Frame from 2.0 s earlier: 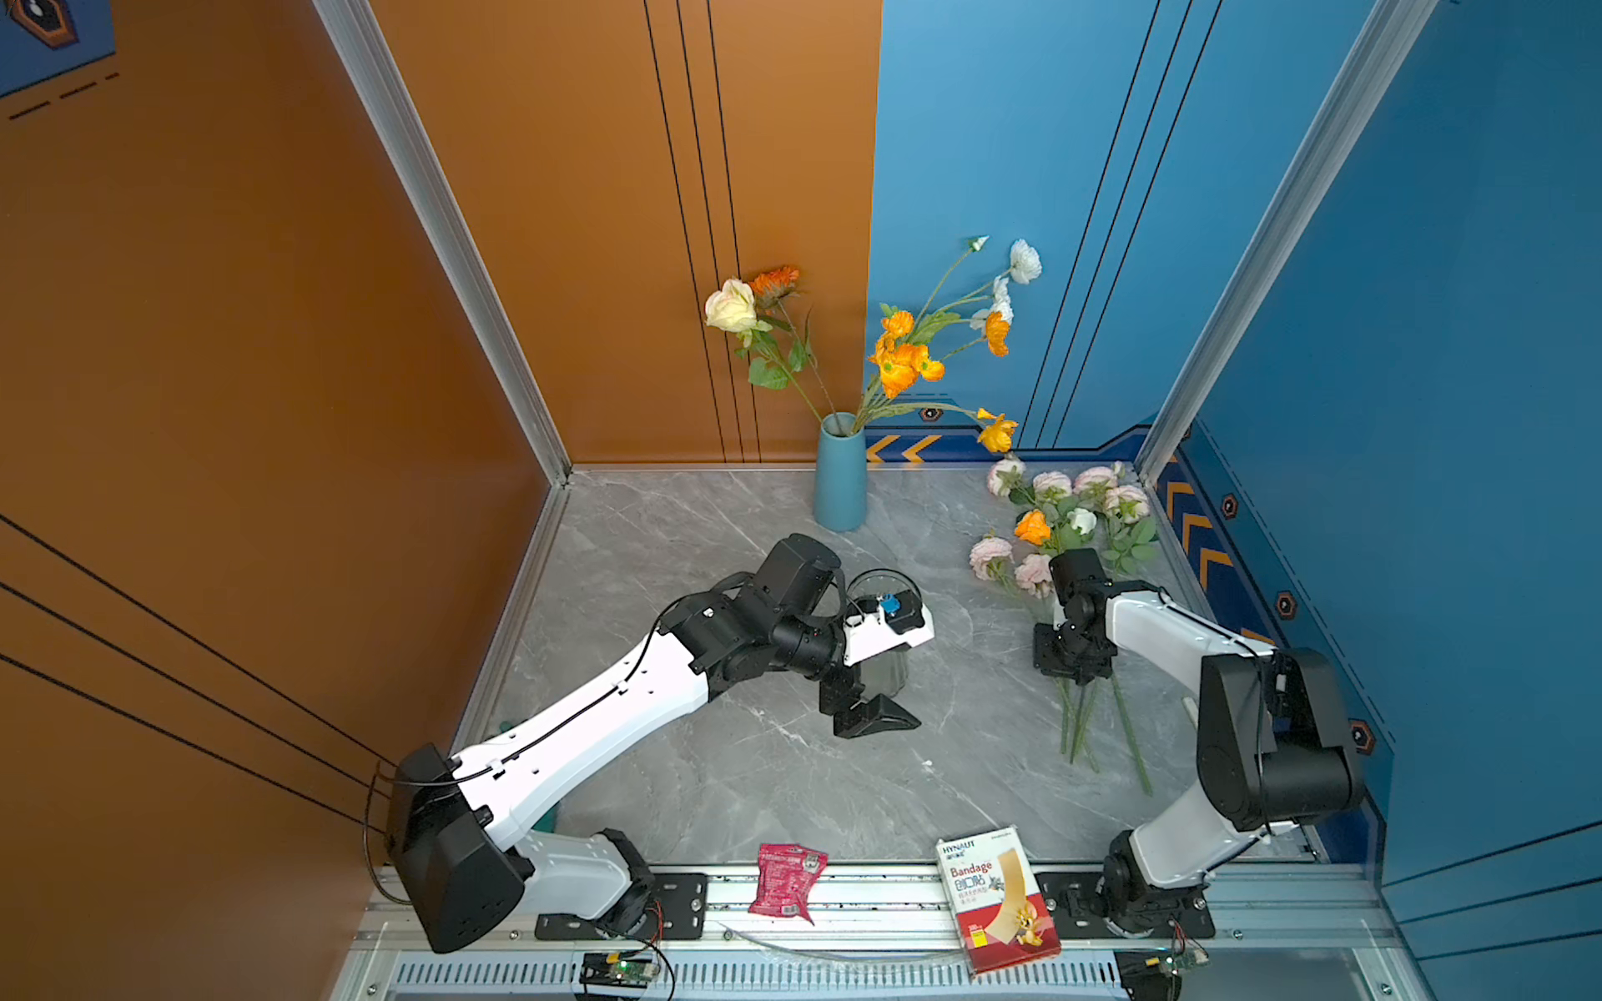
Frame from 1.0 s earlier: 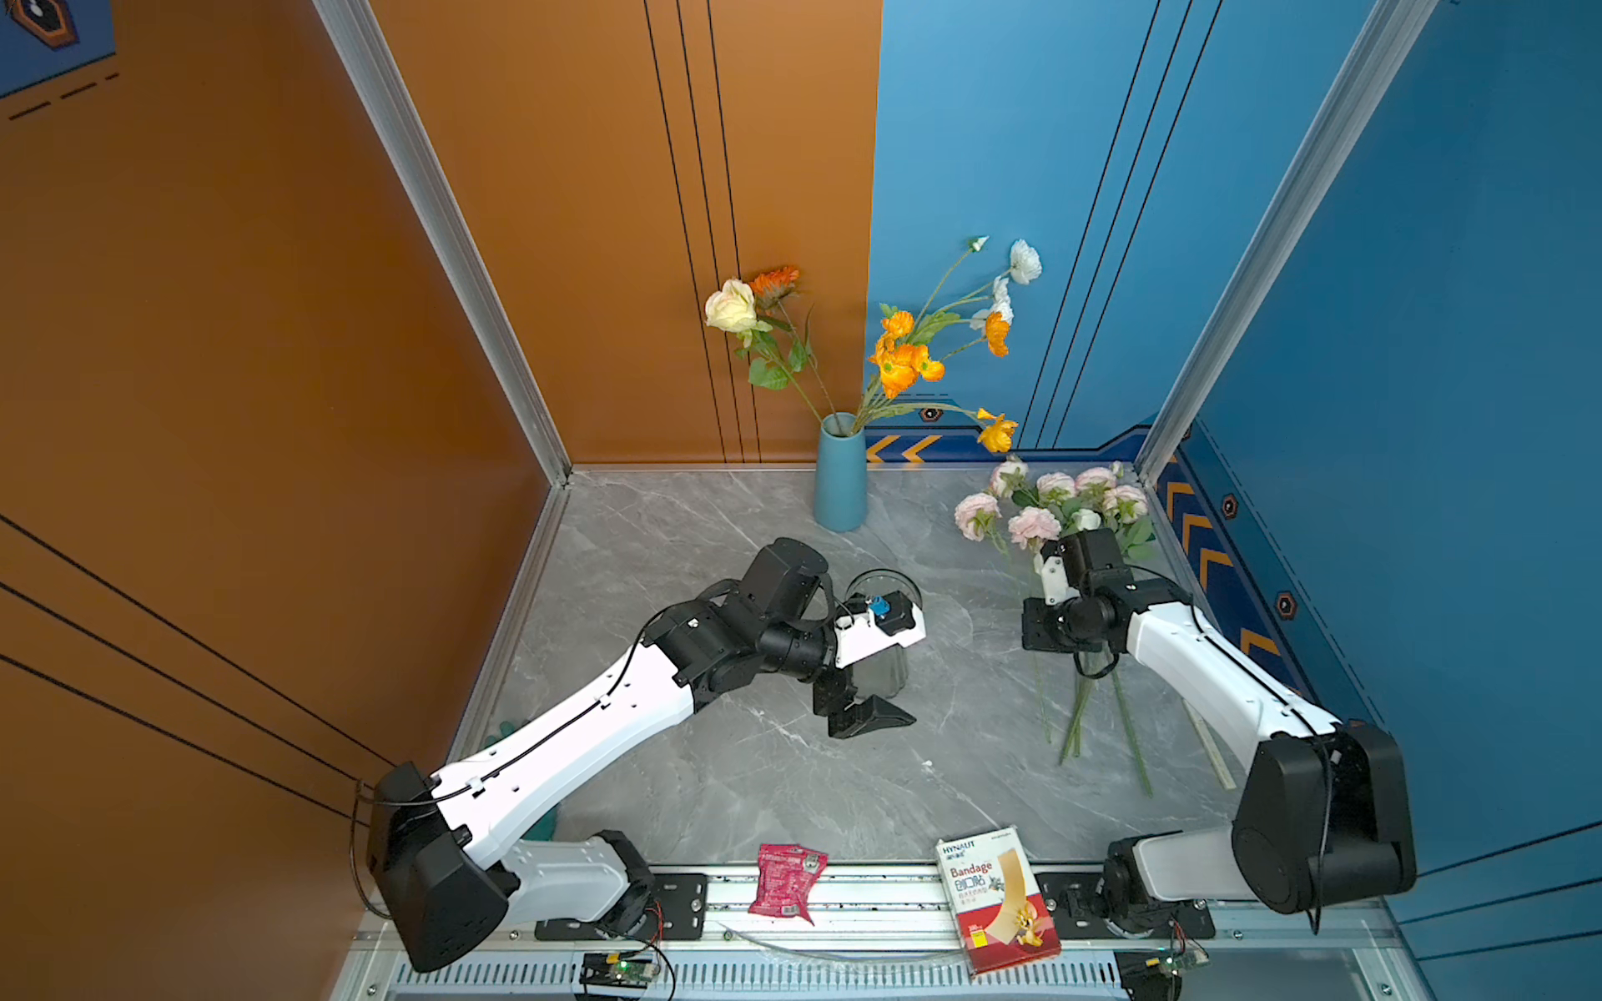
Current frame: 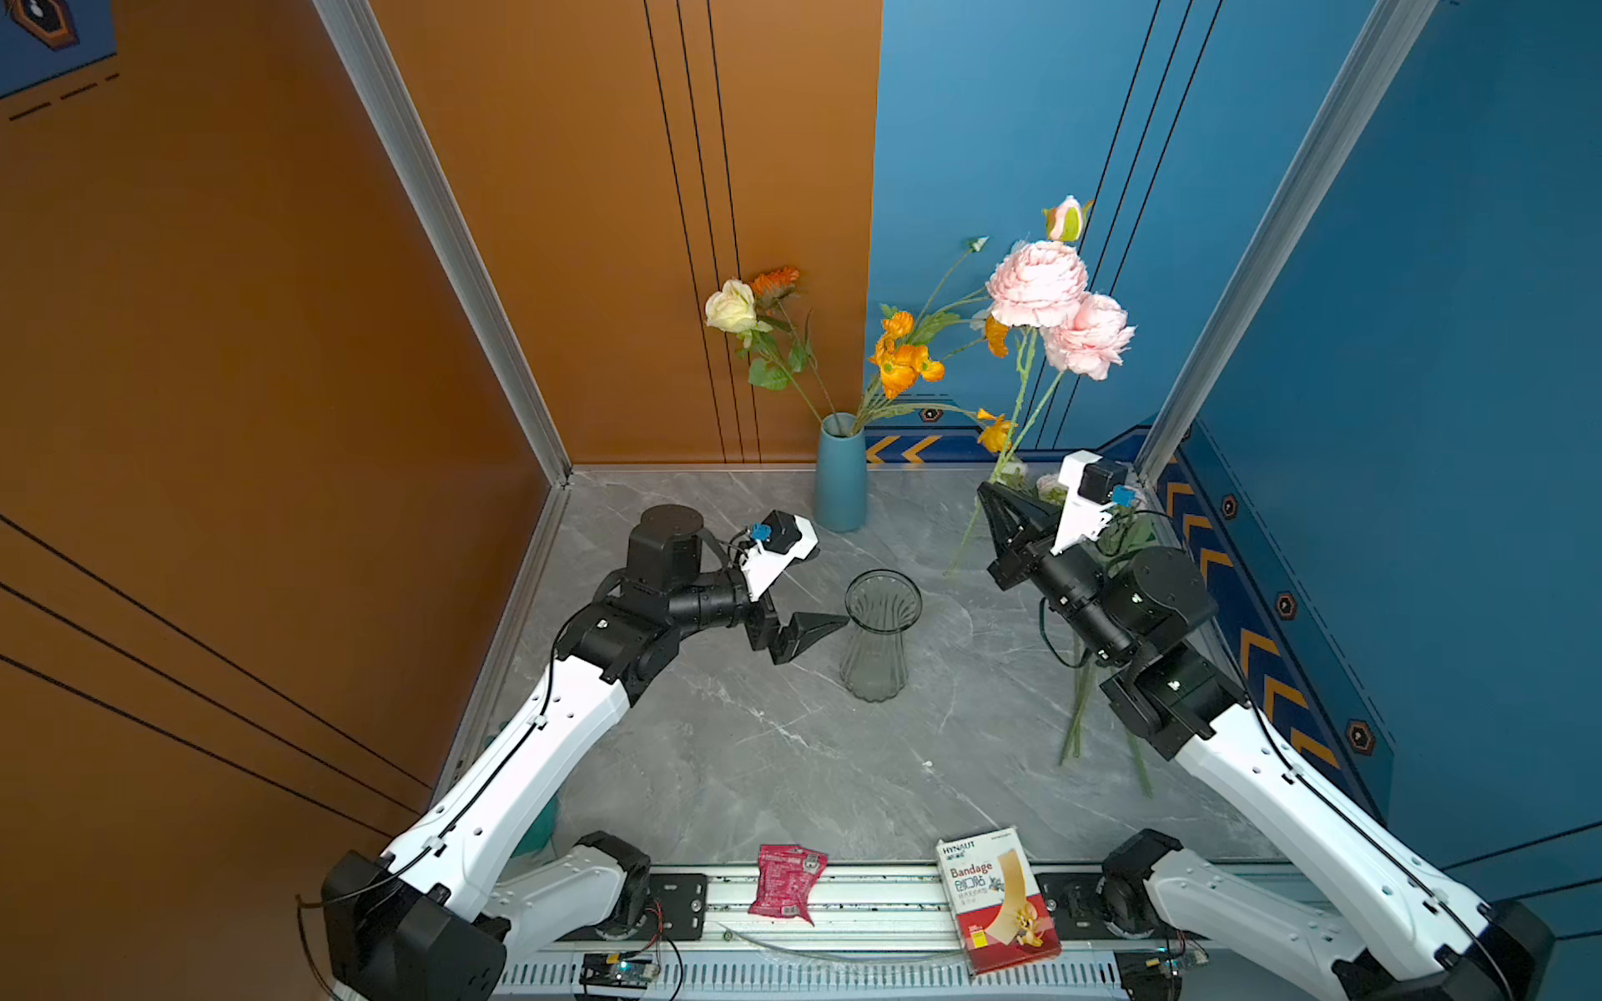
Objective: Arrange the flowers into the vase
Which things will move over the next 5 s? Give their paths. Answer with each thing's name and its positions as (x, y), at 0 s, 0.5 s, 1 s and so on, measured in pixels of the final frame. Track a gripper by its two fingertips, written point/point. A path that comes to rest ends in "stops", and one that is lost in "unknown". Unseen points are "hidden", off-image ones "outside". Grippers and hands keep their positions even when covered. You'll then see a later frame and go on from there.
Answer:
short pink peony stem: (1044, 363) (916, 387) (879, 477) (836, 546) stops
long leafy pink rose stem: (1109, 566) (1109, 566) (1109, 566) (1109, 566) (1109, 566) (1109, 566) (1109, 566) (1108, 566) (1105, 565) (1099, 534) (1088, 402)
robot's left gripper: (820, 555)/(847, 620) (821, 554)/(847, 619) (823, 551)/(848, 616) (826, 553)/(851, 618) (841, 563)/(862, 632) (887, 609)/(908, 685) (904, 625)/(925, 702) (906, 626)/(926, 703) (908, 635)/(926, 713) (910, 639)/(926, 718) (869, 602)/(889, 687)
robot's right gripper: (983, 486)/(986, 485) (892, 508)/(895, 507) (864, 572)/(867, 570) (862, 587)/(873, 581) (879, 589)/(911, 571) (1048, 566)/(1093, 579) (1092, 626)/(1115, 637) (1099, 624)/(1114, 632) (1101, 611)/(1106, 613) (1106, 581)/(1109, 582) (1070, 526)/(1073, 527)

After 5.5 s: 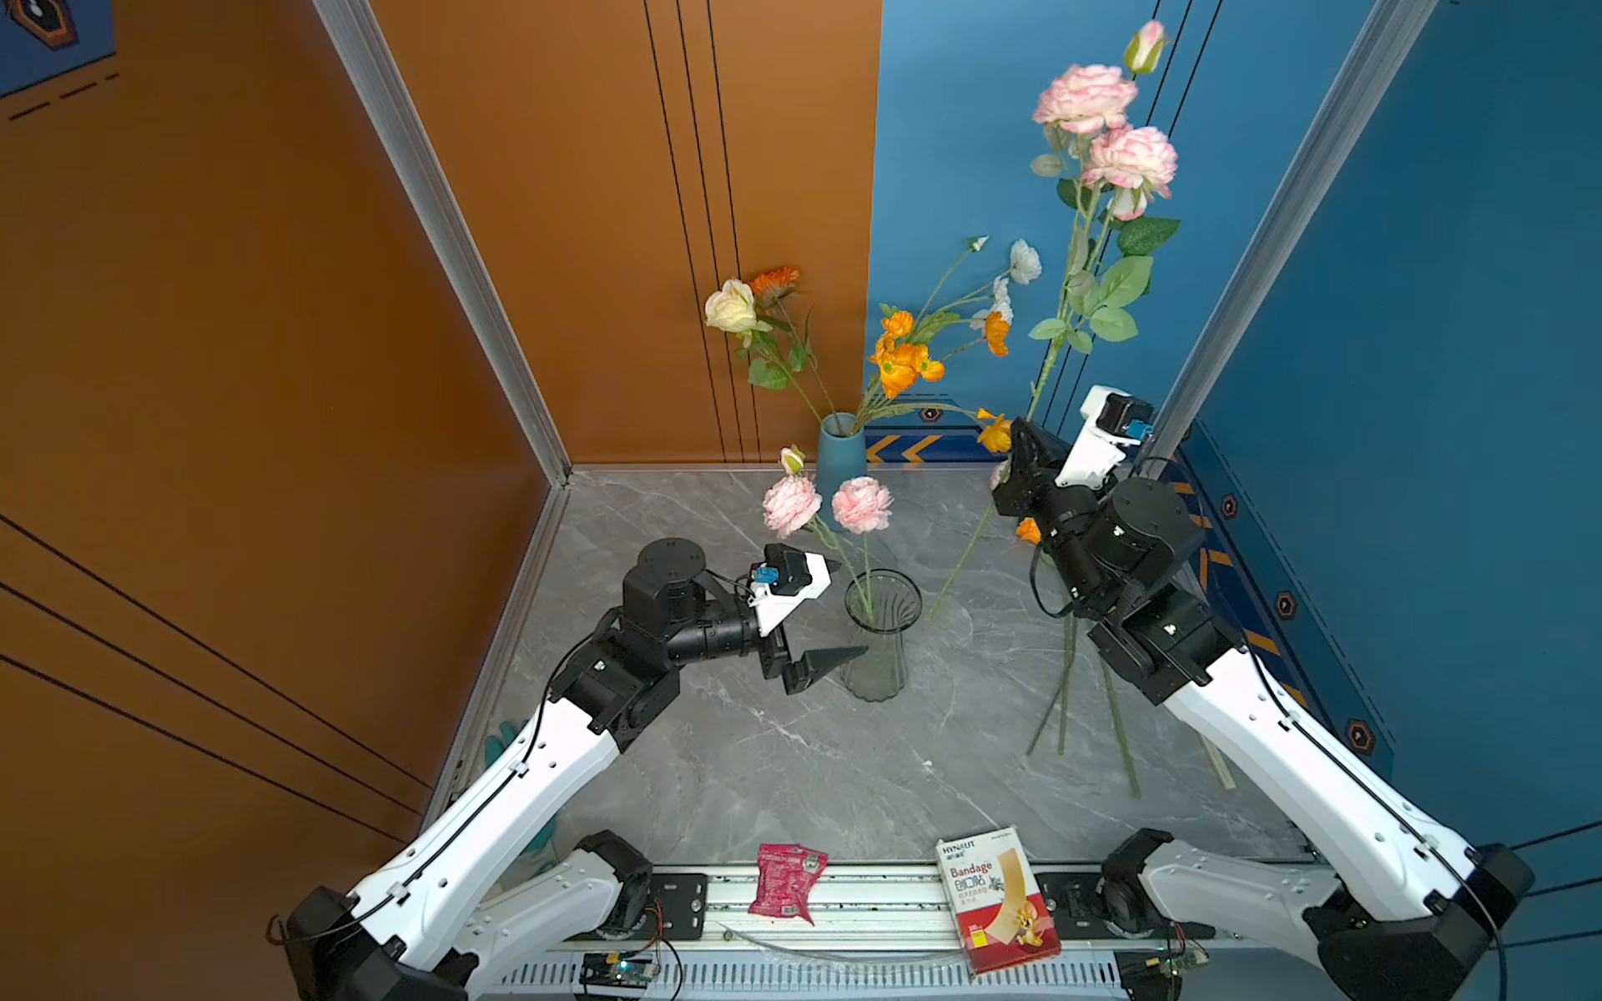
long leafy pink rose stem: (1076, 270) (993, 316) (969, 382) (954, 426) stops
robot's left gripper: (840, 568)/(864, 648) (840, 568)/(864, 648) (842, 570)/(865, 650) (844, 572)/(866, 651) (844, 572)/(866, 651) (845, 573)/(866, 653) (854, 581)/(873, 662) (894, 613)/(908, 694) stops
robot's right gripper: (1017, 423)/(1020, 424) (955, 441)/(958, 441) (929, 515)/(932, 515) (913, 552)/(916, 552) (896, 562)/(910, 564) (891, 563)/(928, 566) (951, 573)/(1002, 575) (1099, 606)/(1132, 622) (1062, 607)/(1078, 613) (1057, 588)/(1072, 594) (1057, 594)/(1066, 597)

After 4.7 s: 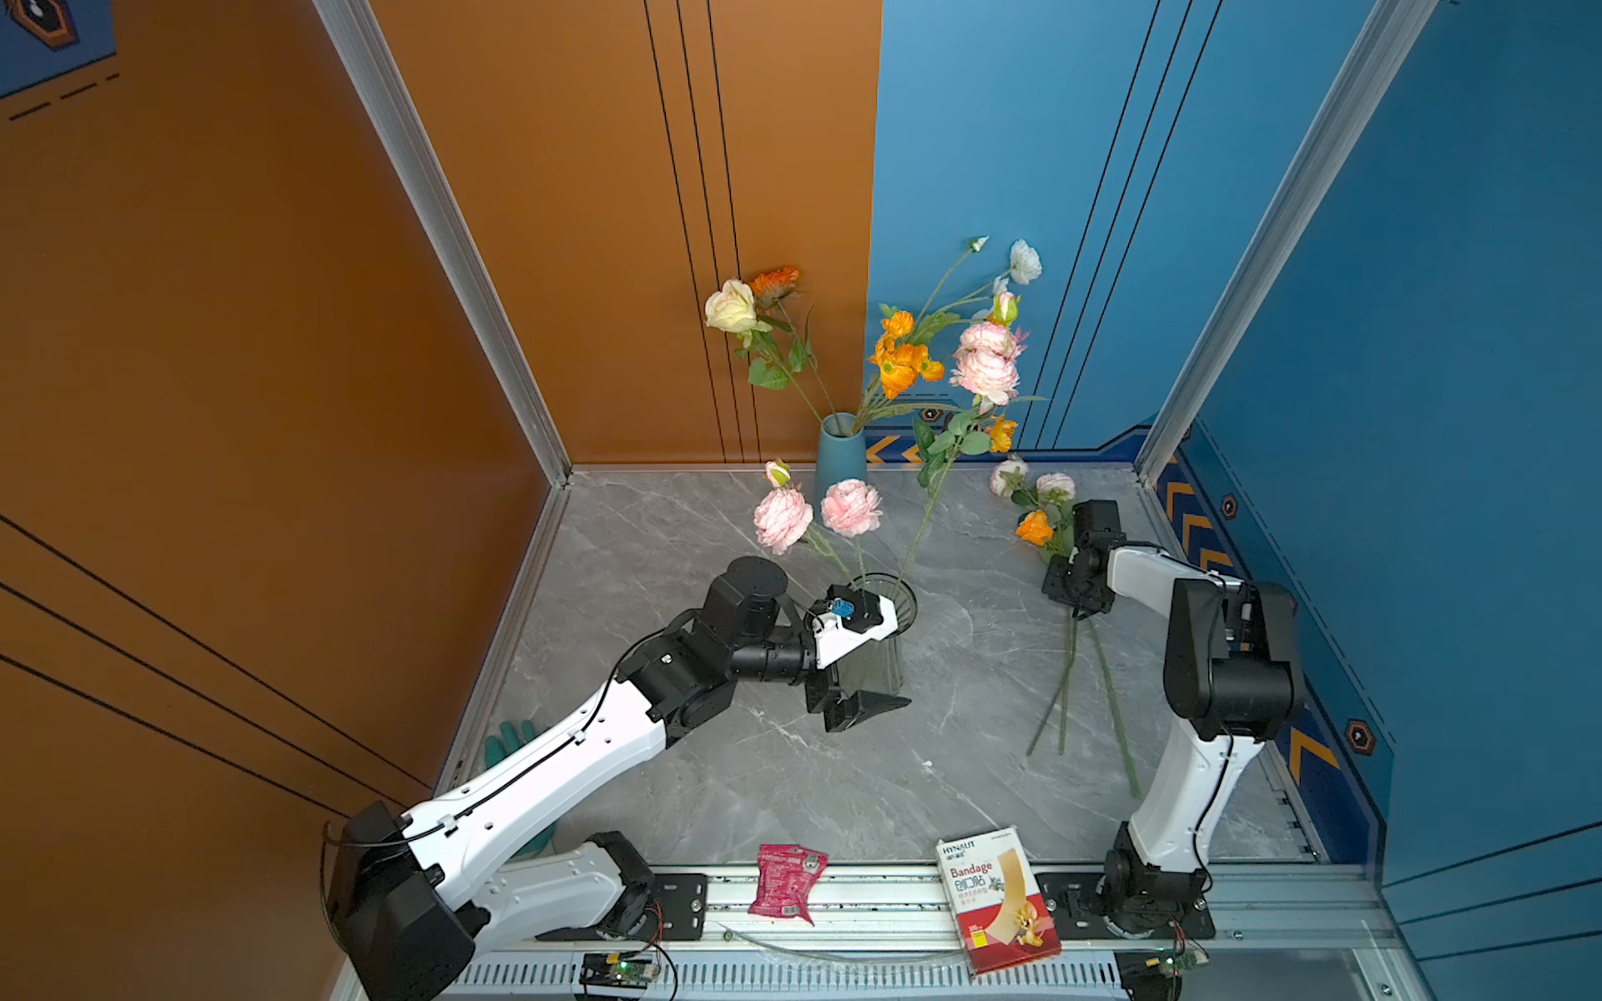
long leafy pink rose stem: (1051, 556) (1054, 553) (1029, 535) (1035, 490) (1060, 439) (1090, 374) (1041, 298) (976, 284) (850, 398) (782, 437) (747, 482)
robot's left gripper: (892, 622)/(907, 702) (892, 623)/(907, 702) (892, 623)/(907, 702) (893, 628)/(906, 707) (869, 612)/(884, 694) (830, 571)/(854, 651) (818, 554)/(845, 632) stops
robot's right gripper: (1057, 590)/(1072, 595) (1055, 595)/(1057, 595) (1029, 578)/(1031, 579) (1022, 536)/(1023, 537) (1028, 515)/(1030, 516) (1061, 516)/(1063, 517) (1002, 458)/(1005, 458) (937, 454)/(940, 453) (883, 505)/(886, 503) (849, 535)/(852, 533) (836, 565)/(840, 561)

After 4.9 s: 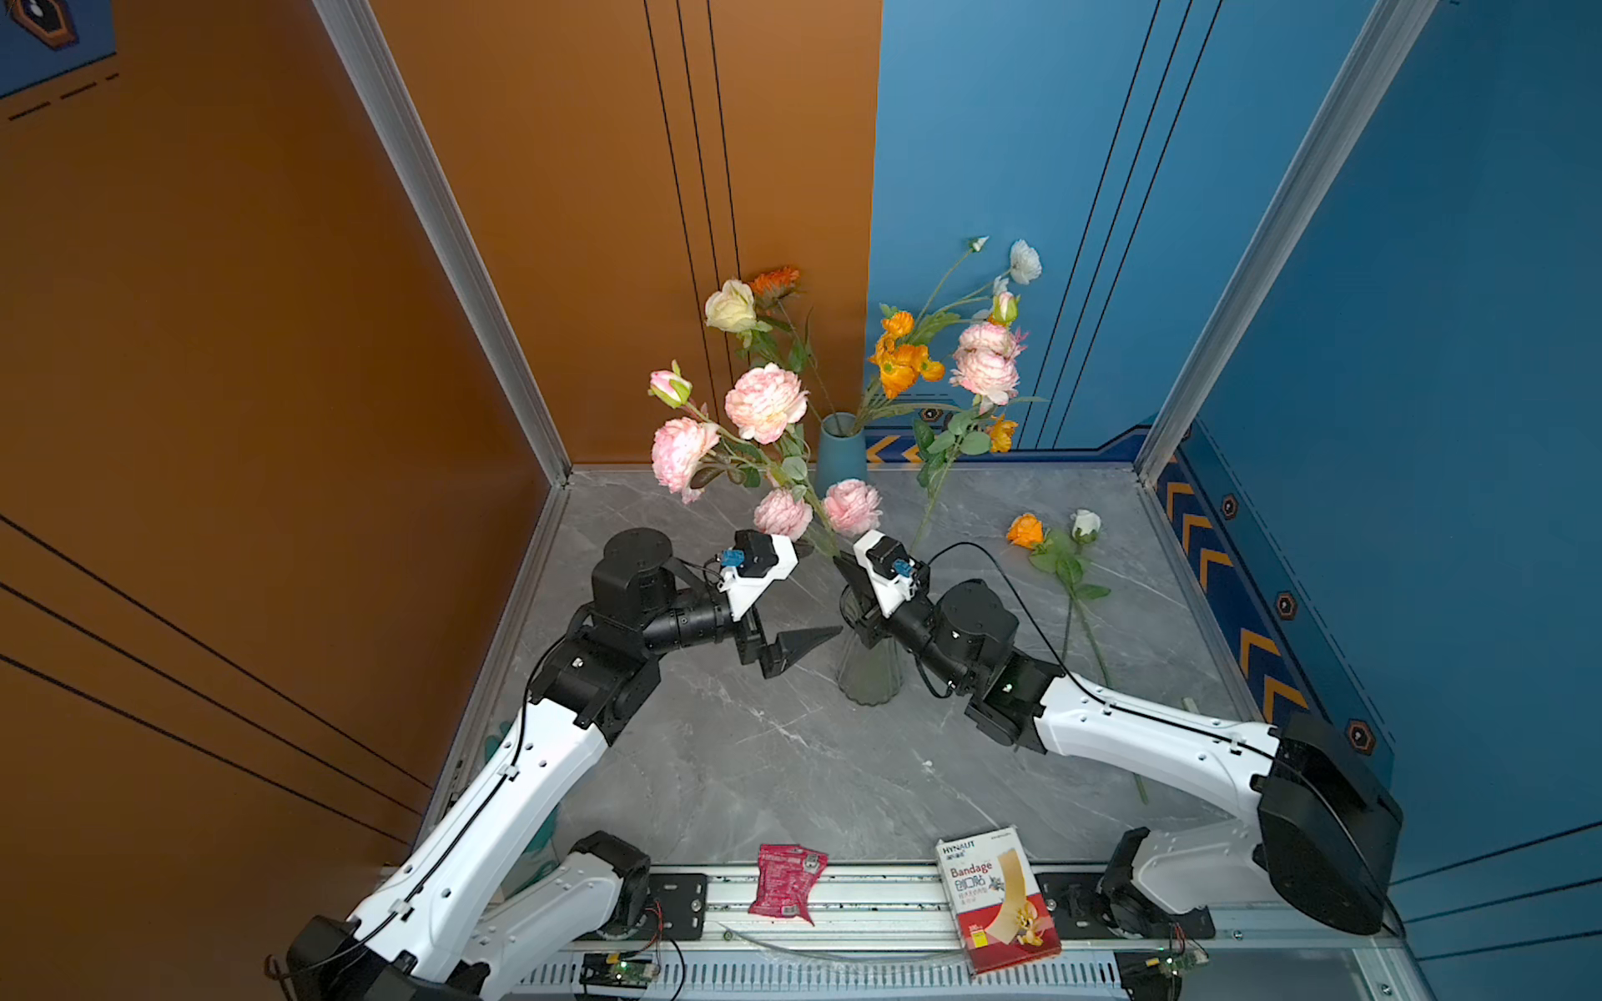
long leafy pink rose stem: (756, 470) (721, 513) stops
orange rose: (1076, 608) (1076, 608) (1076, 608) (1076, 608) (1076, 608) (1076, 608) (1071, 603) (1049, 571) (1106, 521) (1152, 433) (1109, 401)
robot's left gripper: (811, 551)/(839, 627) (816, 555)/(842, 631) (856, 587)/(874, 670) (903, 631)/(917, 716) (914, 650)/(924, 736) (912, 653)/(921, 739) (907, 660)/(917, 744) (908, 659)/(916, 743) (867, 616)/(884, 704) (849, 588)/(872, 672) (850, 588)/(872, 673)
robot's right gripper: (835, 559)/(839, 556) (836, 577)/(845, 569) (851, 575)/(877, 555) (1059, 546)/(1107, 557) (1076, 616)/(1102, 622) (1077, 618)/(1094, 622) (1076, 618)/(1080, 619) (1058, 581)/(1061, 581) (1096, 551)/(1099, 553) (1109, 467)/(1112, 469) (1051, 444)/(1055, 446)

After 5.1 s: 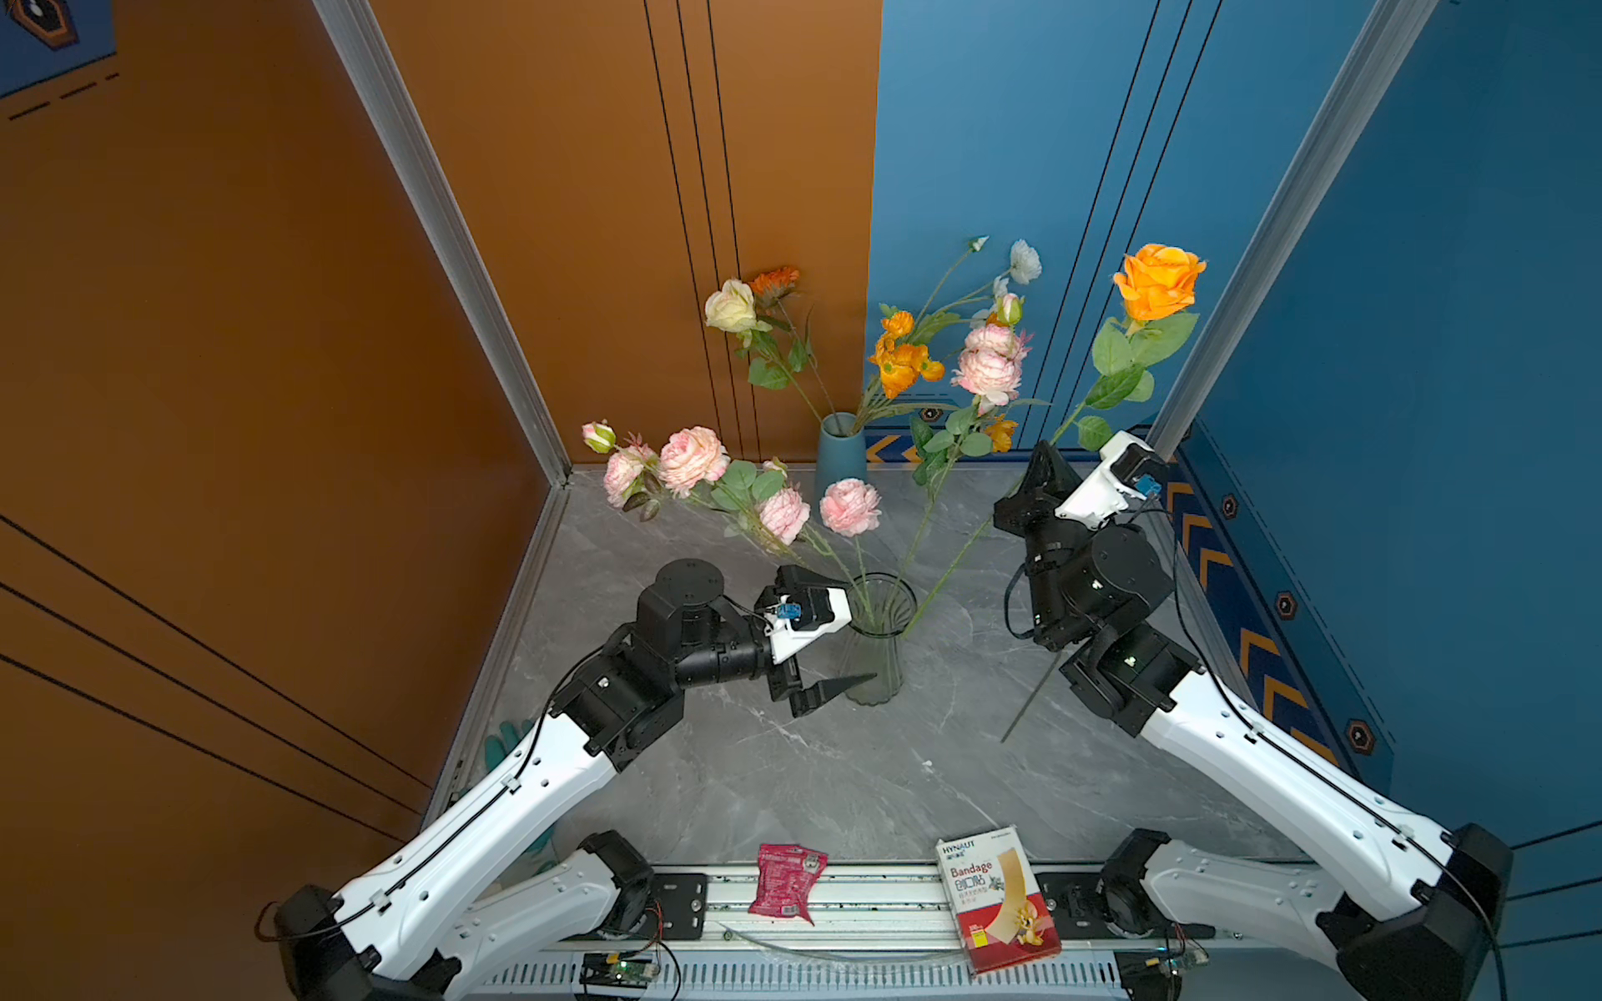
orange rose: (1096, 398) (1111, 370) (1011, 460) (976, 502) (975, 550) (1009, 566) stops
robot's left gripper: (850, 589)/(872, 674) (851, 591)/(873, 676) (853, 592)/(874, 676) (853, 592)/(874, 676) (854, 593)/(875, 678) (855, 594)/(875, 679) (857, 595)/(877, 679) (875, 611)/(890, 695) (893, 639)/(904, 723) stops
robot's right gripper: (1042, 445)/(1045, 446) (1048, 427)/(1051, 429) (969, 512)/(972, 513) (938, 540)/(942, 541) (918, 554)/(946, 562) (944, 549)/(986, 557) (903, 616)/(971, 605) (1013, 654)/(1069, 662) (1078, 628)/(1102, 639) (1063, 599)/(1077, 604) (1067, 606)/(1081, 610)

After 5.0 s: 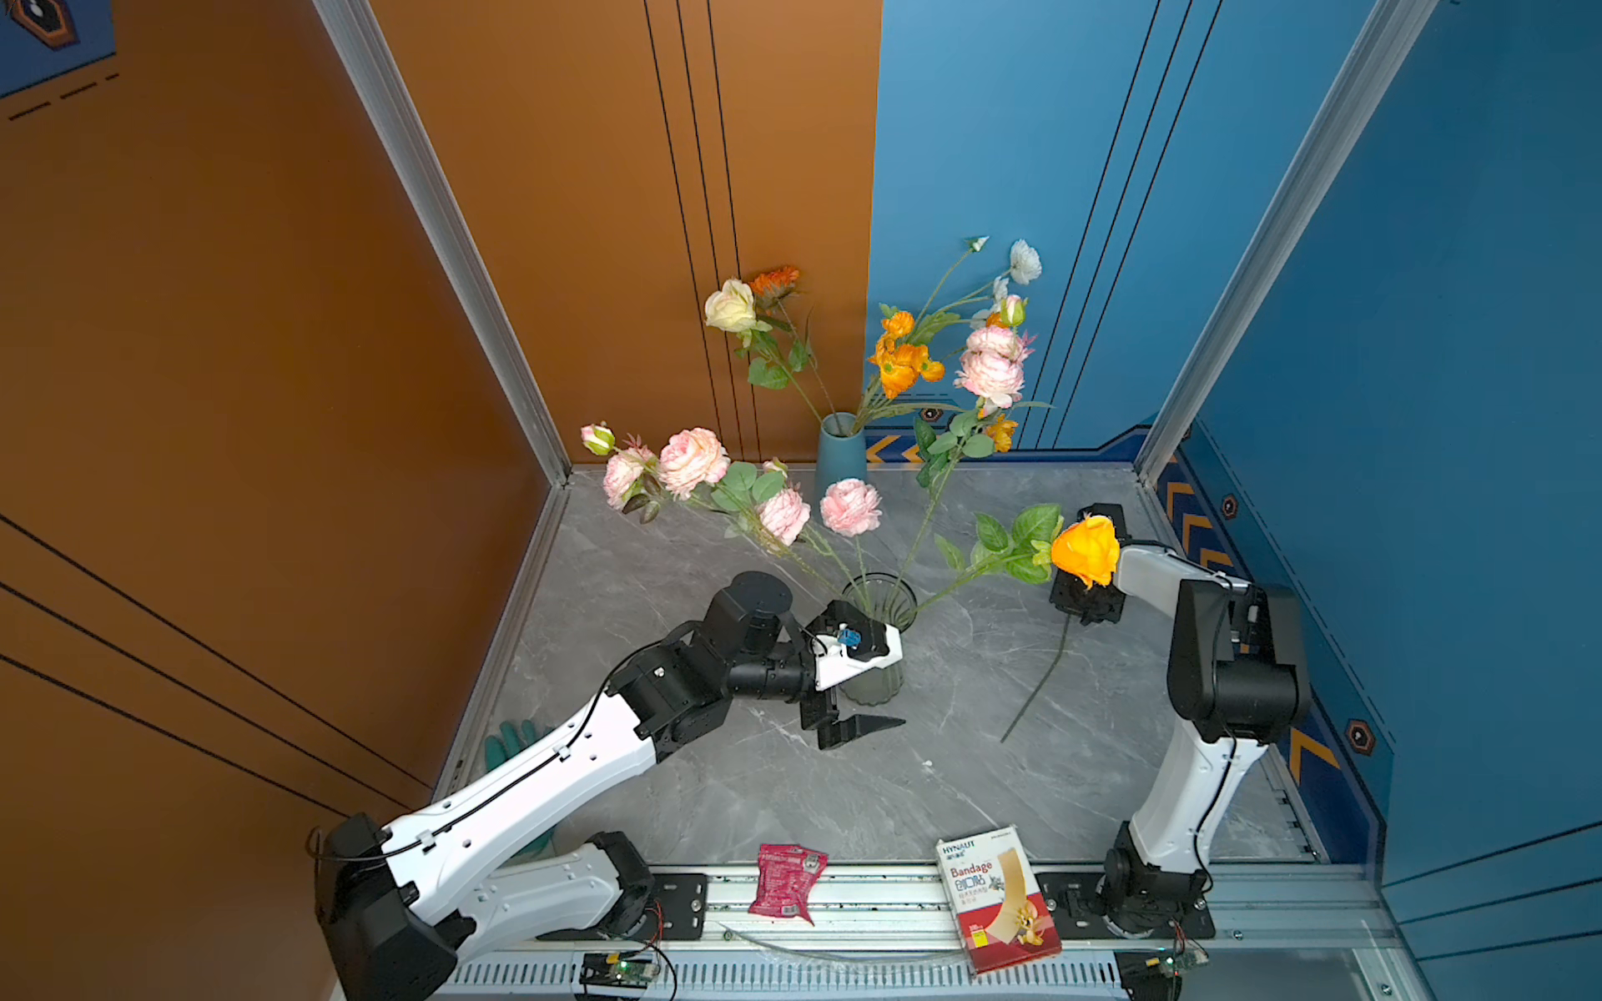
white rose: (1066, 616) (1067, 618) (1069, 628) (1118, 544) (1227, 478) (1266, 469) (1184, 435) (966, 370) (916, 387) (891, 445) (884, 490)
robot's left gripper: (890, 638)/(901, 722) (889, 637)/(900, 722) (888, 637)/(900, 721) (887, 636)/(899, 721) (882, 631)/(895, 719) (854, 610)/(875, 697) (833, 602)/(869, 677) (812, 622)/(854, 689) (793, 637)/(837, 705) stops
robot's right gripper: (1067, 606)/(1081, 610) (1070, 605)/(1072, 606) (1074, 610)/(1076, 610) (1116, 547)/(1117, 548) (1209, 511)/(1212, 512) (1192, 536)/(1194, 536) (1149, 521)/(1151, 521) (937, 474)/(938, 473) (919, 433)/(922, 432) (881, 497)/(883, 496) (884, 536)/(886, 535)

